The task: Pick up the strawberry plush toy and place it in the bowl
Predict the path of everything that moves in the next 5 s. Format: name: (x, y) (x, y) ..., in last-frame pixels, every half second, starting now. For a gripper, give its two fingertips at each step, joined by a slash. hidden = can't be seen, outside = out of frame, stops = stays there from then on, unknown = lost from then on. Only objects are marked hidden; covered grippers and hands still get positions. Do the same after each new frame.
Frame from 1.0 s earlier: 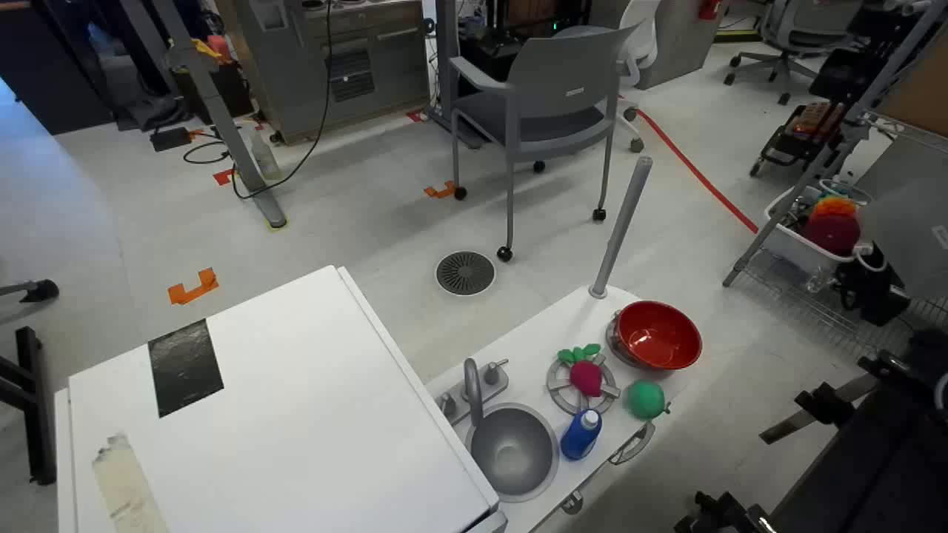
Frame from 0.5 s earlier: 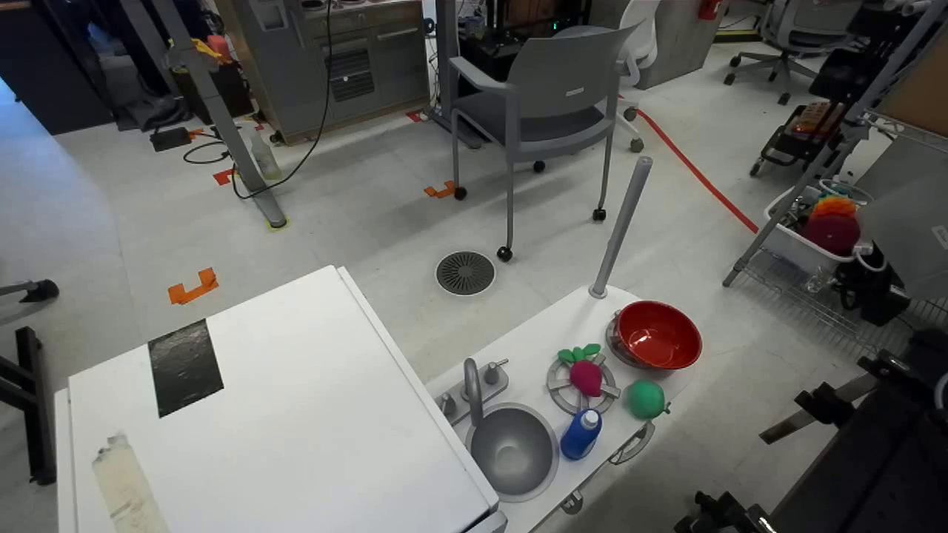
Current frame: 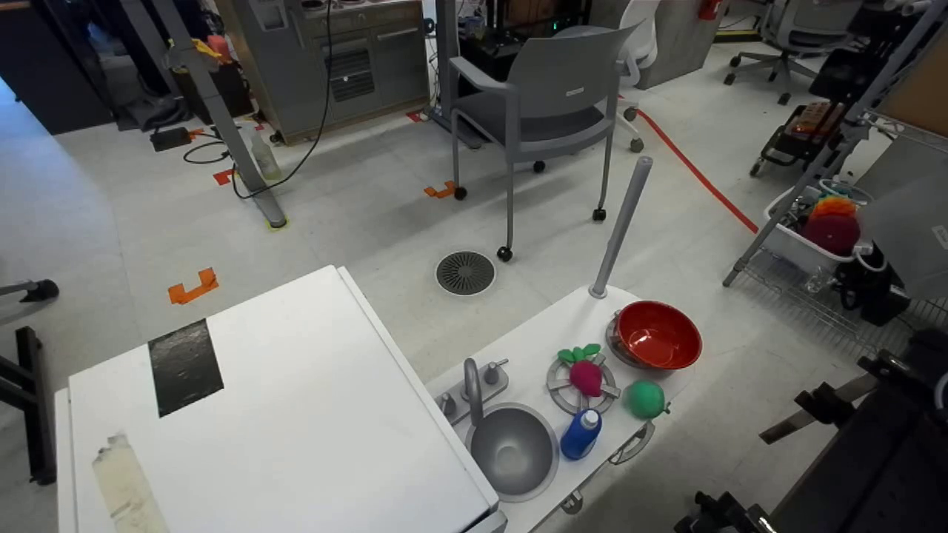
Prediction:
strawberry plush toy: (584, 373) (584, 373) (584, 373) (584, 373) (584, 373) hidden hidden hidden (594, 356) (633, 350) (671, 343)
gripper: outside (798, 111)/(706, 149) (682, 248)/(620, 270) (652, 330)/(601, 350) (635, 356)/(589, 372) (617, 365)/(574, 379) (611, 377)/(589, 382) (595, 373)/(592, 374) (595, 346)/(593, 346) (664, 330)/(662, 331) (681, 341)/(678, 342)

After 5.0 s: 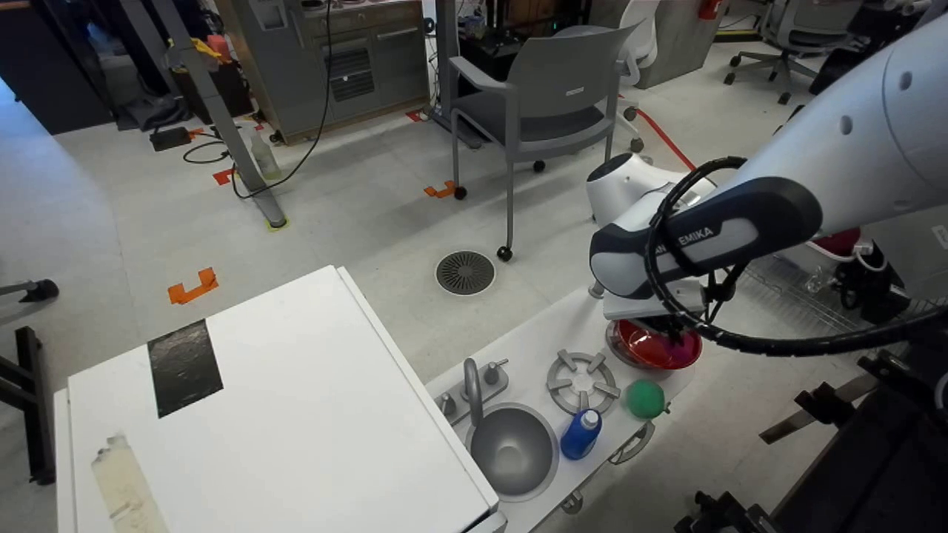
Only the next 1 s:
gripper: (681, 341)/(678, 342) (668, 333)/(661, 334) (676, 327)/(641, 331)

